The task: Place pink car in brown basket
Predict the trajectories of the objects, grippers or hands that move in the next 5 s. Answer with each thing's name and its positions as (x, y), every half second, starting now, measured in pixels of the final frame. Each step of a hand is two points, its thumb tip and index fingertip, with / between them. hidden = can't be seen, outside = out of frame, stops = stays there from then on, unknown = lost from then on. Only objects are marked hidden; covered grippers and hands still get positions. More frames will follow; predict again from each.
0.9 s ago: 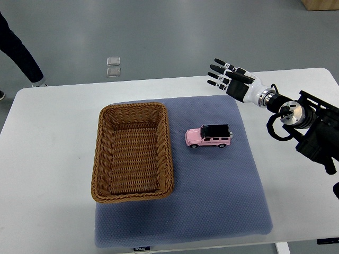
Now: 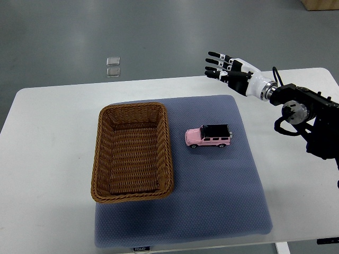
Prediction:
pink toy car: (209, 136) (209, 136) (209, 136) (209, 136) (209, 136) (208, 136) (204, 122) (183, 122) (150, 133) (130, 142) (125, 154)
five-fingered robot hand: (220, 77)/(209, 53) (206, 105)/(194, 73) (228, 130)/(197, 107) (215, 140)/(189, 113) (216, 146)/(191, 119) (213, 143)/(196, 127) (210, 130)/(194, 111) (189, 130)/(173, 112) (158, 139)/(140, 122) (141, 144)/(122, 127) (156, 114)/(148, 91)

